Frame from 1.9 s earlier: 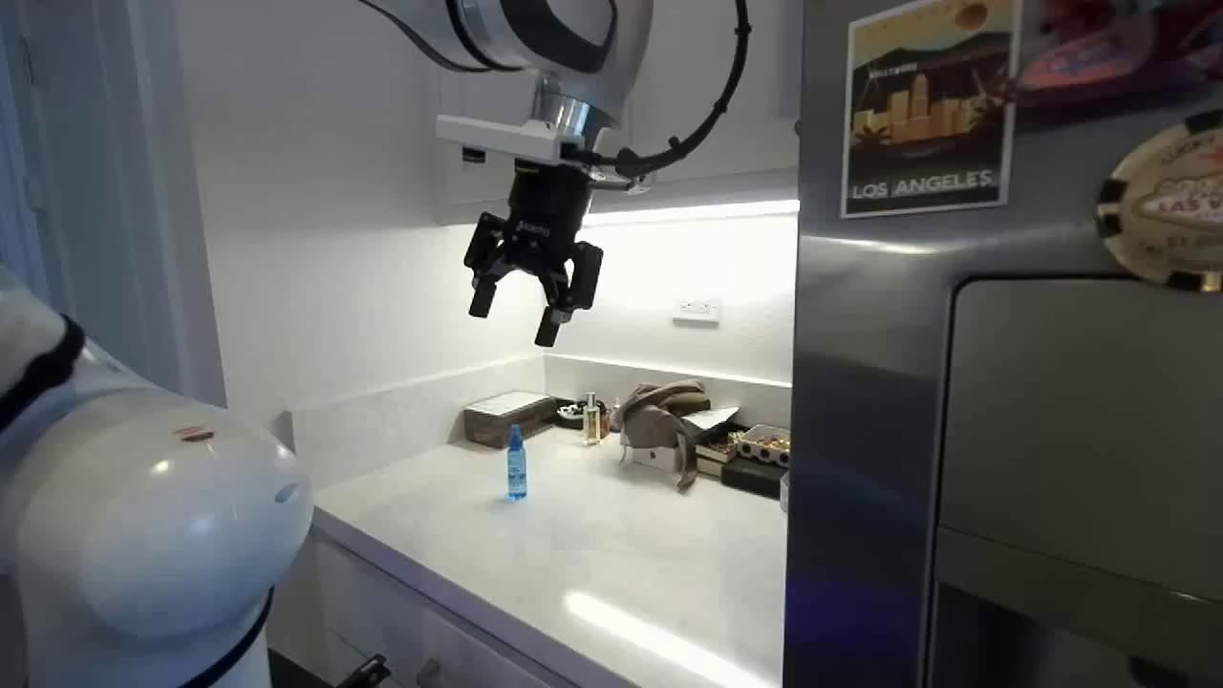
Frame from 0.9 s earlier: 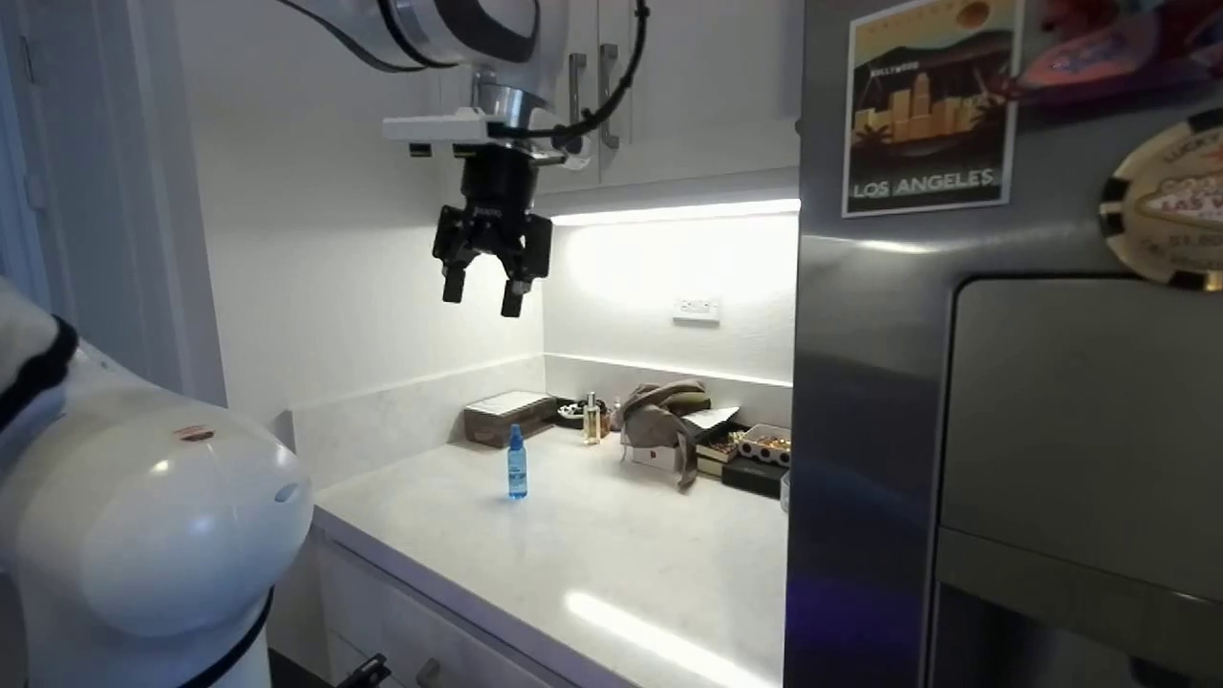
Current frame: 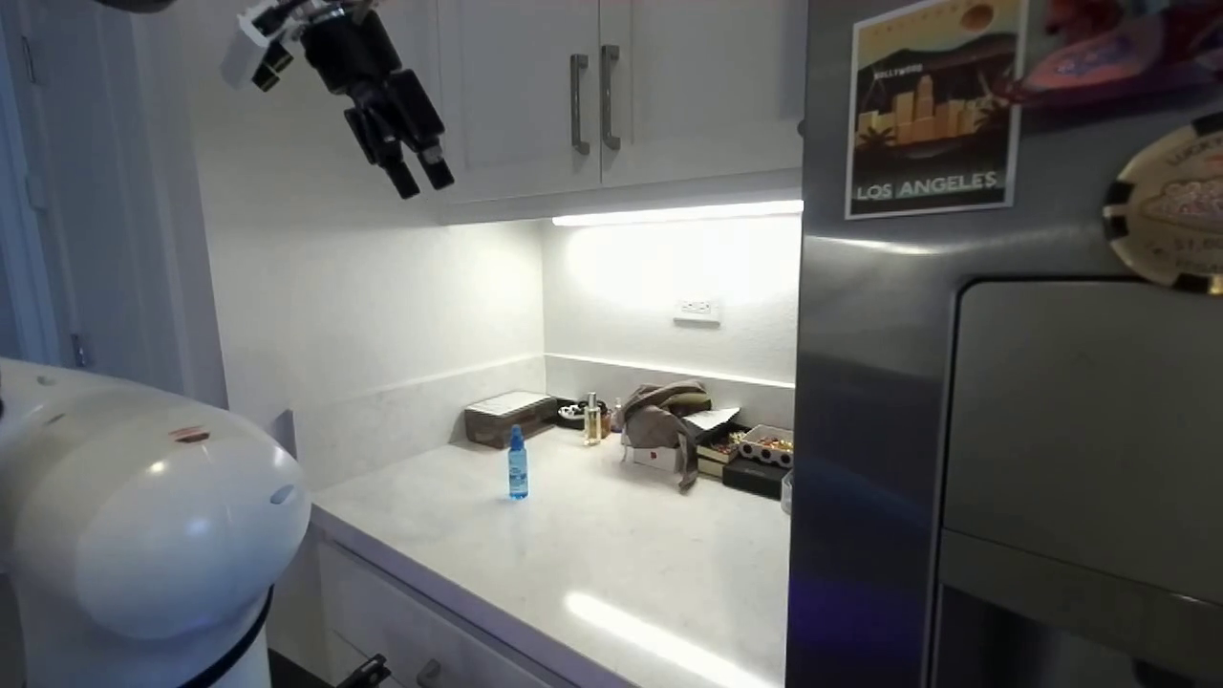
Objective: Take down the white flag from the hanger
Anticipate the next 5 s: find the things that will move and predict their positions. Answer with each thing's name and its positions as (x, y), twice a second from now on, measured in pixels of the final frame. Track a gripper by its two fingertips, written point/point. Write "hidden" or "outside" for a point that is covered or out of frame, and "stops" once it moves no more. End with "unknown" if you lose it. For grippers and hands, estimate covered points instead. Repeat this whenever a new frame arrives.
gripper: (446, 188)/(413, 197) (480, 108)/(457, 122) (545, 22)/(535, 49) outside outside outside outside outside outside outside outside

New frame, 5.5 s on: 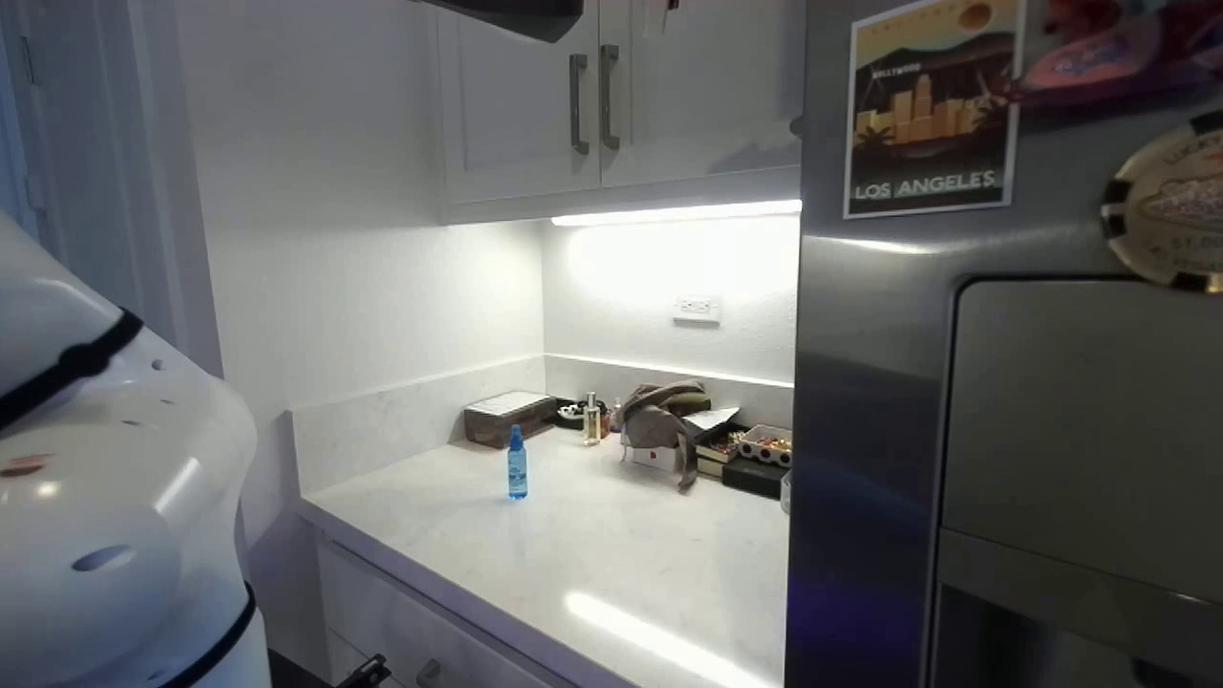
white mesh flag with earrings: (883, 420) (865, 420) (874, 418) (874, 406) (864, 384) (855, 373) (803, 417) (765, 446) (727, 462) (686, 458) (626, 439)
gripper: outside outside outside outside outside outside outside outside (659, 12)/(658, 13) (581, 20)/(580, 21) (530, 10)/(530, 11)

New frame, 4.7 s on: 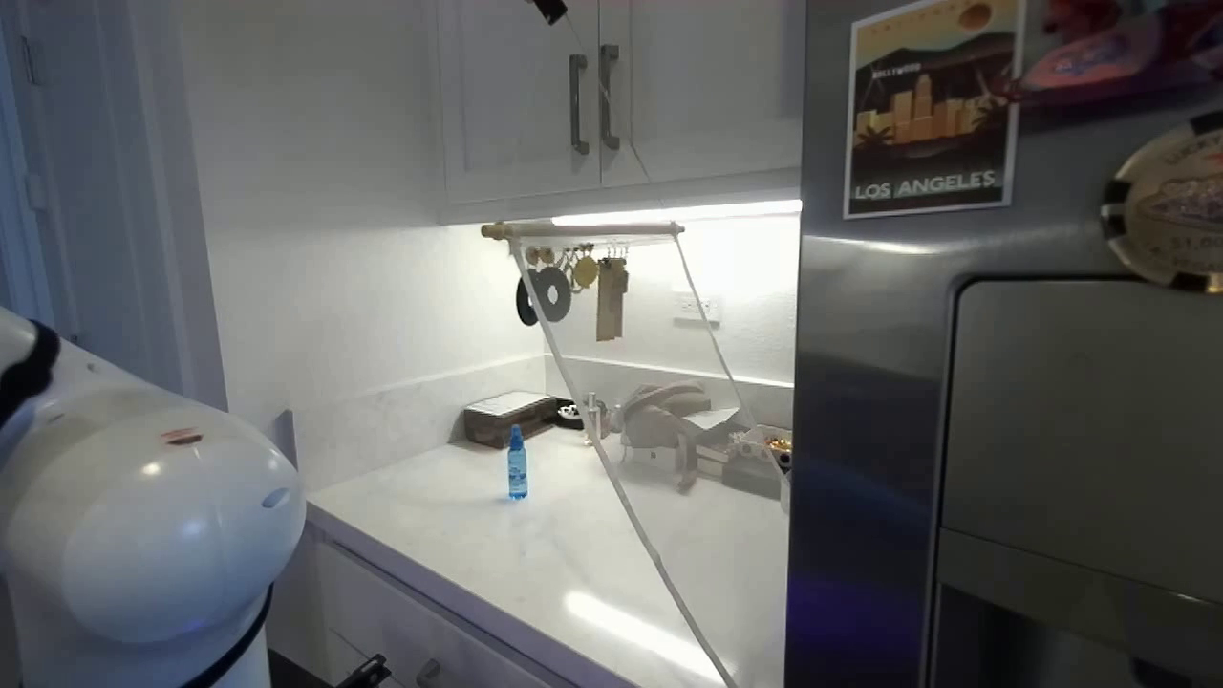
white mesh flag with earrings: (673, 455) (602, 431) (532, 408) (481, 389) (466, 380) (463, 380) (483, 396) (505, 413) (537, 436) (560, 464) (570, 492)
gripper: (561, 18)/(560, 19) (520, 11)/(519, 11) (477, 30)/(476, 30) (455, 23)/(454, 24) (444, 10)/(443, 10) (443, 31)/(442, 31) (498, 33)/(497, 33) (557, 40)/(556, 41) (596, 81)/(595, 81) (622, 125)/(621, 125) (643, 162)/(641, 162)

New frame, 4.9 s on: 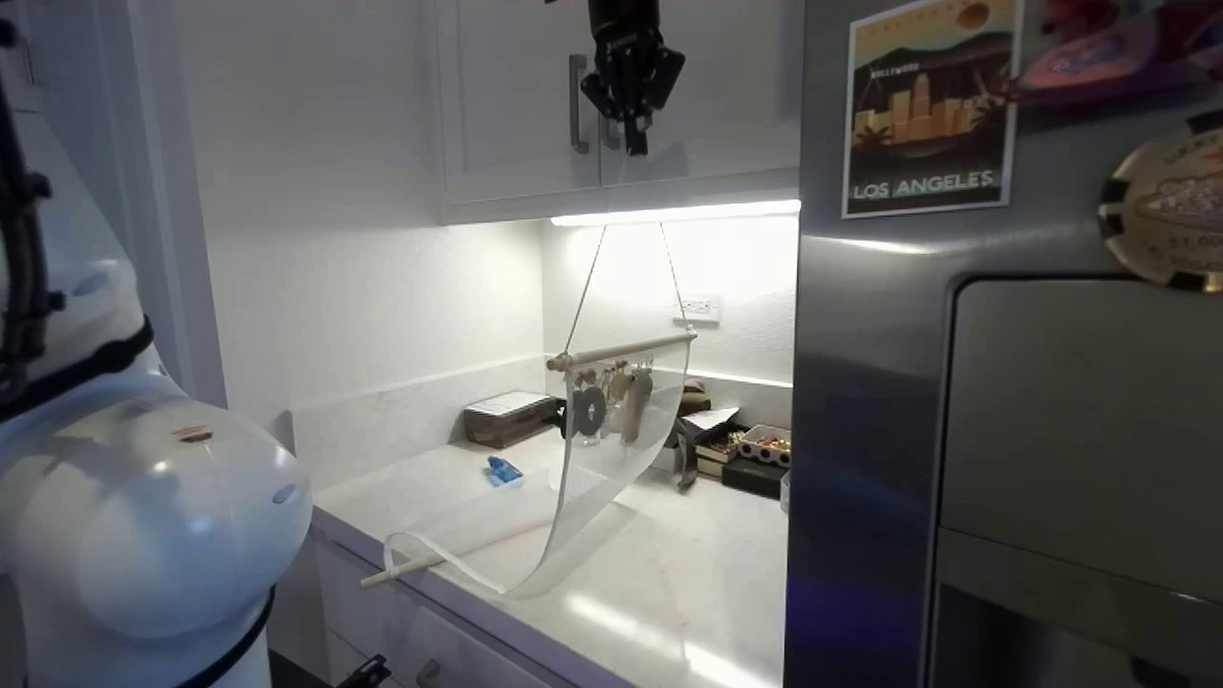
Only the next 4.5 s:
white mesh flag with earrings: (569, 489) (574, 509) (579, 530) (583, 550) (589, 570) (591, 575) stops
gripper: (638, 156)/(637, 156) (657, 197)/(655, 197) (666, 242)/(665, 242) (692, 294)/(690, 294) (718, 337)/(717, 337) (739, 371)/(738, 371) (750, 398)/(748, 398) (763, 388)/(721, 391) (747, 359)/(677, 367) (700, 345)/(634, 347)

